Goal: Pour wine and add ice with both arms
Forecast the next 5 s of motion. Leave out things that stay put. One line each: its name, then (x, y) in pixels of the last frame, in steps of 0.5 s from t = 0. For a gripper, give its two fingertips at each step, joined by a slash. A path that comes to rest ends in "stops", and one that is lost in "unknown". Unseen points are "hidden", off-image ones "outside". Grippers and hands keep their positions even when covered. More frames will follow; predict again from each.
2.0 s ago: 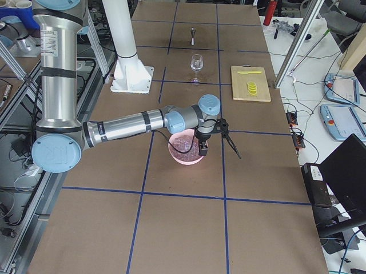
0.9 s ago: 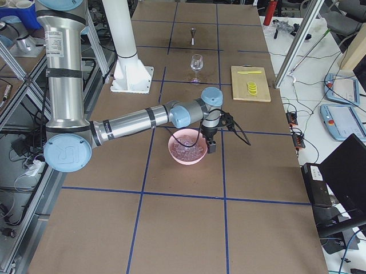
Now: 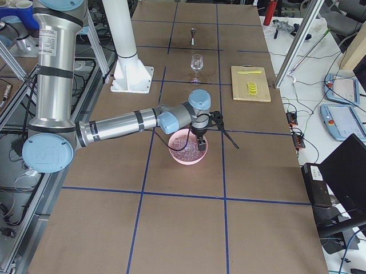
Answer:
robot's left gripper: outside (204, 5)/(200, 8) (197, 14)/(194, 16) (191, 22)/(188, 25) (185, 27)/(182, 31) (185, 30)/(183, 34) (187, 30)/(186, 35) (190, 30)/(188, 35) (191, 32)/(190, 38) (192, 34)/(191, 39) (192, 37)/(192, 40)
robot's right gripper: (196, 134)/(200, 149) (194, 129)/(198, 145) (194, 127)/(198, 142) stops

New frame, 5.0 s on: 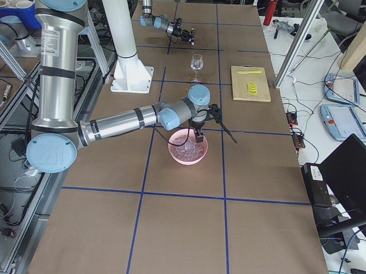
robot's left gripper: (192, 37)/(192, 40) (193, 35)/(192, 39) (194, 36)/(193, 38) (194, 34)/(194, 35) (195, 31)/(194, 32) (196, 33)/(195, 35) (200, 35)/(198, 36) (200, 36)/(199, 38) (197, 43)/(195, 45) (195, 46)/(193, 48) (194, 47)/(192, 49)

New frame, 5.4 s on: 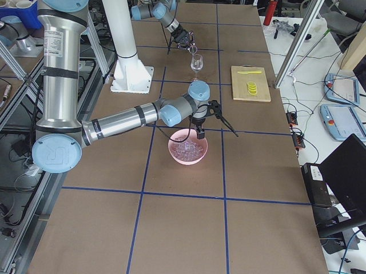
steel jigger: (192, 43) (194, 44) (195, 44) (198, 44) (198, 44) (201, 40) (203, 35) (202, 34) (200, 33) (198, 36) (197, 38)
robot's left gripper: (194, 47)/(192, 50) (194, 46)/(192, 48) (197, 45)/(195, 47) (201, 46)/(198, 48) (201, 45)/(198, 46) (201, 41)/(199, 43) (206, 37)/(204, 40) (203, 35)/(202, 38) (201, 32)/(200, 34) (199, 34)/(198, 35) (198, 38)/(197, 40)

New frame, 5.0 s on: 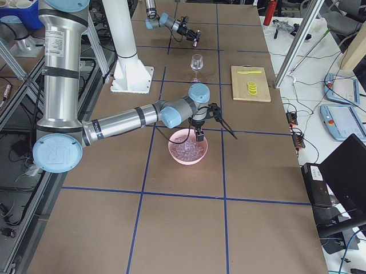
clear ice cube: (184, 151) (184, 151) (184, 151) (184, 151) (184, 151) (184, 151) (184, 151) (184, 151) (186, 142) (191, 121) (195, 100)
robot's left gripper: (198, 38)/(197, 40) (197, 39)/(196, 41) (197, 36)/(194, 41) (194, 36)/(191, 41) (187, 30)/(183, 36) (189, 18)/(184, 25) (191, 14)/(185, 20) (192, 13)/(186, 19) (192, 13)/(186, 19) (192, 12)/(186, 19) (193, 8)/(187, 15)
robot's right gripper: (193, 125)/(198, 140) (193, 124)/(198, 139) (193, 124)/(198, 139) (193, 123)/(197, 138) (192, 123)/(197, 138) (190, 120)/(191, 134) (185, 129)/(185, 143) (185, 136)/(186, 150) (185, 144)/(185, 151) (187, 137)/(188, 140) (199, 99)/(199, 103)

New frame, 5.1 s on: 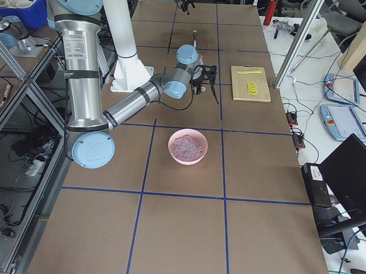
clear ice cube: (197, 94) (196, 74) (196, 61) (196, 60) (197, 59) hidden hidden hidden hidden (197, 67) (197, 67)
robot's left gripper: (192, 6)/(187, 13) (196, 1)/(192, 7) (197, 0)/(192, 6) outside/(192, 5) outside/(192, 5) outside/(193, 5) outside outside outside outside outside
robot's right gripper: (200, 89)/(200, 92) (195, 63)/(194, 67) (193, 52)/(192, 55) (195, 52)/(193, 56) (200, 51)/(196, 64) (208, 76)/(206, 90) (204, 115)/(205, 129) (198, 129)/(201, 144) (198, 128)/(201, 144) (205, 127)/(209, 143) (211, 125)/(214, 140)

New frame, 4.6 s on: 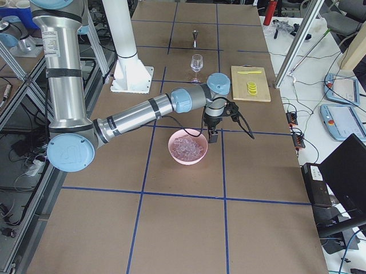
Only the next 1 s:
robot's right gripper: (206, 126)/(210, 142) (212, 128)/(215, 144) (216, 140)/(220, 158)

